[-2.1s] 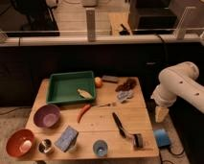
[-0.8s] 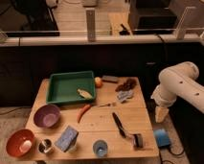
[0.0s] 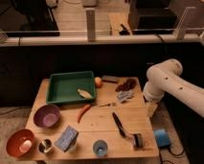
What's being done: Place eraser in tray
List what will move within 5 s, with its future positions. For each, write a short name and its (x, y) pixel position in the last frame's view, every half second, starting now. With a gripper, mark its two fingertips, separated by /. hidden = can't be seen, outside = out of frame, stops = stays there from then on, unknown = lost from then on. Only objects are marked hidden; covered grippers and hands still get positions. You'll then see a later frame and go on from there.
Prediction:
robot's right gripper: (148, 114)/(143, 92) (140, 109)/(137, 88) (135, 104)/(132, 85) (131, 101)/(129, 82) (131, 98)/(129, 80) (131, 96)/(129, 78) (131, 94)/(130, 77) (132, 94)/(130, 77) (131, 94)/(130, 78) (129, 95)/(128, 79) (128, 96)/(127, 80)

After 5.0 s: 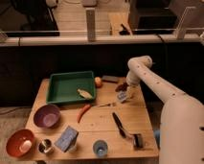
robot's right gripper: (128, 96)/(127, 80) (126, 95)/(125, 79) (121, 85)/(120, 70) (118, 84)/(118, 68) (116, 86)/(116, 70) (116, 85)/(117, 70) (115, 85)/(118, 70) (113, 86)/(116, 71) (112, 86)/(115, 71) (113, 85)/(115, 73) (114, 85)/(116, 74)

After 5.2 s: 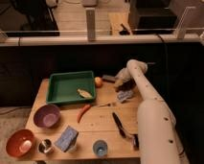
gray rectangular eraser: (110, 79) (110, 78) (110, 79) (110, 79) (110, 79) (110, 78) (109, 77) (105, 76) (98, 76) (90, 77) (90, 79)
robot's right gripper: (114, 85)/(116, 74) (113, 86)/(115, 75) (114, 83)/(115, 77) (114, 80)/(114, 80) (114, 81)/(114, 80) (115, 77)/(116, 77) (116, 77)/(116, 76) (111, 75)/(111, 73) (103, 74)/(103, 72) (96, 75)/(95, 73) (93, 79)/(90, 73)

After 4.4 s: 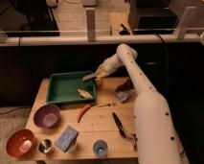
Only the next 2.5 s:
gray rectangular eraser: (90, 77) (90, 79) (89, 80) (89, 82) stops
robot's right gripper: (96, 75)/(96, 73) (93, 78)/(91, 73) (94, 83)/(88, 69) (95, 86)/(87, 70) (97, 87)/(89, 72) (98, 87)/(90, 72)

